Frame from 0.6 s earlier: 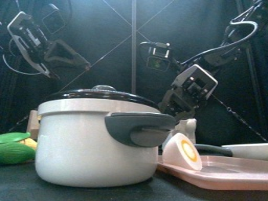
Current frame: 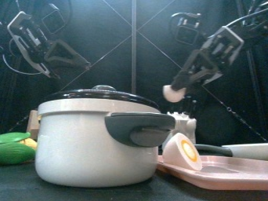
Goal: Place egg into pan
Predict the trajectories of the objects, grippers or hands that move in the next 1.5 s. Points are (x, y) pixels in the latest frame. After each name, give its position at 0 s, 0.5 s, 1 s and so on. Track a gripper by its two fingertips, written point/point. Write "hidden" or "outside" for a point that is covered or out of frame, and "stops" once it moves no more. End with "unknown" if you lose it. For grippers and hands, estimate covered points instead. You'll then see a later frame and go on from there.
white toy egg half: (174, 93) (211, 102) (230, 136) (234, 144)
right gripper: (173, 88)/(180, 90) (210, 98)/(216, 100) (228, 134)/(234, 133) (232, 141)/(238, 140)

